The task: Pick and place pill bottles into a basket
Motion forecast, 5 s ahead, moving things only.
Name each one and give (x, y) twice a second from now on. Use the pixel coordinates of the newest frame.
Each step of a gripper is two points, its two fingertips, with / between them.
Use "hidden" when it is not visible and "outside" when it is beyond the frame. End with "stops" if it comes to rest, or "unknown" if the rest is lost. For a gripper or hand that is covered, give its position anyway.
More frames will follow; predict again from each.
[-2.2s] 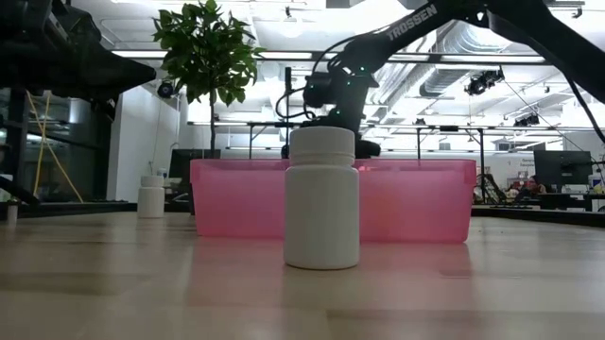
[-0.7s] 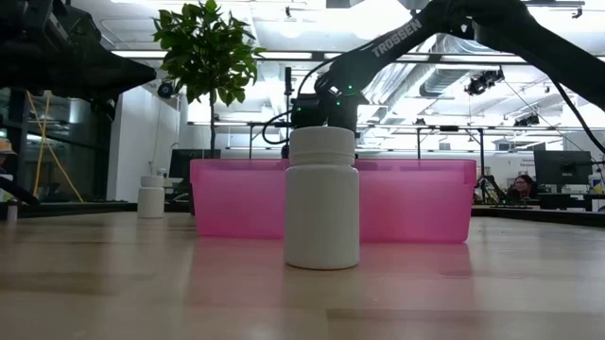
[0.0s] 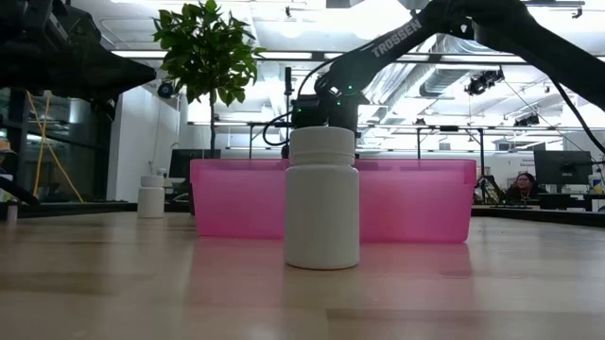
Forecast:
white pill bottle: hidden hidden hidden hidden hidden hidden hidden hidden (316, 136) (311, 127) (309, 124)
robot's right gripper: (326, 206)/(343, 207) (328, 206)/(341, 207) (321, 205)/(341, 206) (322, 205)/(337, 206) (325, 205)/(338, 206) (331, 206)/(343, 207) (329, 181)/(339, 183) (314, 144)/(324, 148) (309, 135)/(318, 141) (305, 127)/(313, 135) (303, 123)/(310, 131)

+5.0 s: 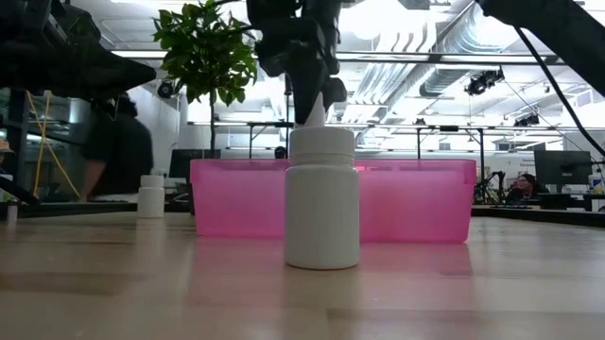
white pill bottle: (309, 124) (304, 121) (307, 143) hidden hidden hidden hidden hidden hidden hidden hidden
robot's right gripper: (303, 123)/(310, 131) (295, 119)/(302, 127) (303, 145)/(310, 151) (306, 175)/(313, 179) (296, 189)/(304, 192) (291, 190)/(299, 192) (291, 196)/(299, 198) (291, 196)/(301, 199) (287, 168)/(298, 177) (282, 117)/(291, 128) (307, 105)/(312, 115)

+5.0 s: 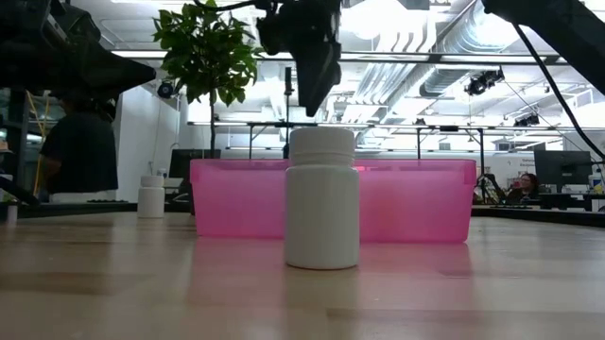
robot's left gripper: (153, 77)/(150, 71) (153, 79)/(151, 73) (154, 81)/(151, 75) (154, 81)/(151, 75) (154, 81)/(151, 75) (154, 82)/(152, 76) (155, 91)/(153, 86) (156, 98)/(154, 93) stops
robot's right gripper: (307, 105)/(312, 115) (333, 44)/(331, 61) outside/(291, 12) (276, 74)/(283, 92) (437, 26)/(431, 56) outside outside outside outside outside outside

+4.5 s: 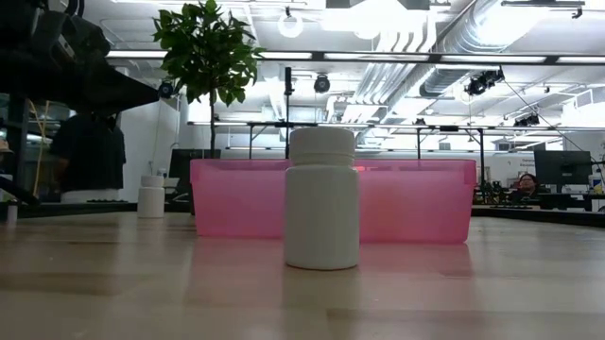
white pill bottle: hidden hidden hidden hidden hidden hidden hidden hidden (601, 148) (547, 134) (467, 114)
robot's right gripper: outside outside outside outside outside outside outside outside outside (582, 119)/(540, 134) (481, 98)/(455, 114)

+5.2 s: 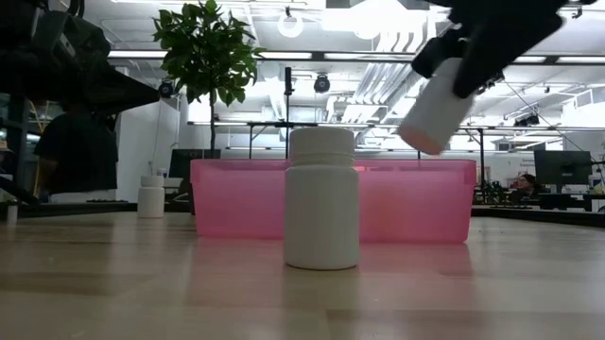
white pill bottle: (439, 107) (380, 113) (361, 89) (398, 123) (385, 139) (372, 155) (363, 160) (370, 166) (402, 176) (419, 184) (414, 189)
robot's right gripper: (453, 96)/(432, 111) (384, 102)/(379, 116) (361, 74)/(364, 94) (394, 111)/(399, 127) (415, 163)/(423, 172) (377, 155)/(389, 165) (332, 127)/(348, 140) (357, 155)/(371, 163) (394, 160)/(405, 165) (416, 180)/(426, 185) (407, 190)/(418, 196)

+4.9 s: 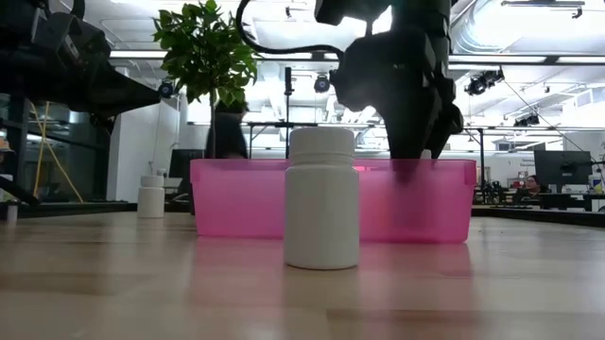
robot's right gripper: (405, 183)/(415, 188) (408, 194)/(419, 199) (405, 193)/(423, 202) (400, 189)/(421, 201) (386, 167)/(408, 182) (325, 99)/(345, 127) (285, 2)/(282, 48) outside outside/(275, 46) (341, 93)/(284, 124) (341, 140)/(286, 158)

